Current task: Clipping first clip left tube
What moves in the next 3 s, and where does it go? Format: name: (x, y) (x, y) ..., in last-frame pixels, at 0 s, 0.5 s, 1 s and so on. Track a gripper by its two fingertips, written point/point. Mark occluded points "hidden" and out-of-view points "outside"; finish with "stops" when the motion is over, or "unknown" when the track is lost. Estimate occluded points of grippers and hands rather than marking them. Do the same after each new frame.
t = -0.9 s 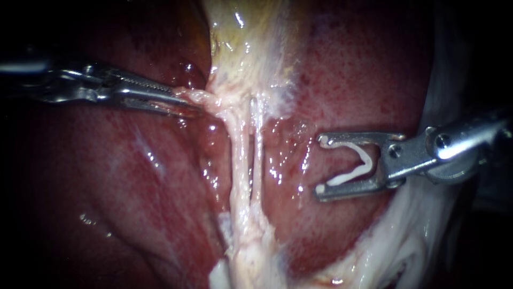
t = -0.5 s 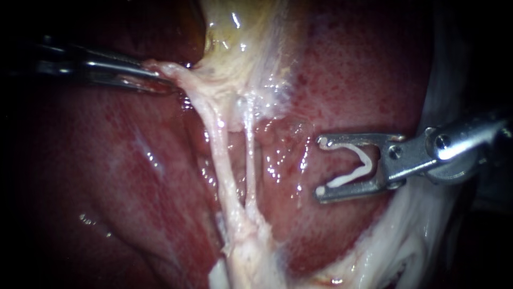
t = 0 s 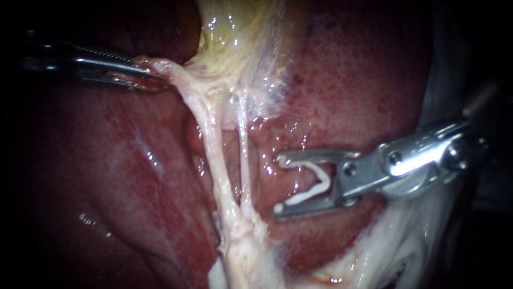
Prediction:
white surgical clip: (307, 182) (266, 200) (256, 205) (236, 215) (216, 239) (217, 240) (212, 221)
thick pale tube: (216, 157) (216, 157) (216, 157) (214, 159) (208, 168) (211, 169) (214, 164)
right gripper: (277, 159)/(274, 212) (241, 179)/(233, 229) (234, 185)/(226, 233) (215, 196)/(209, 243) (185, 218)/(182, 267) (187, 229)/(187, 259) (183, 216)/(181, 229)

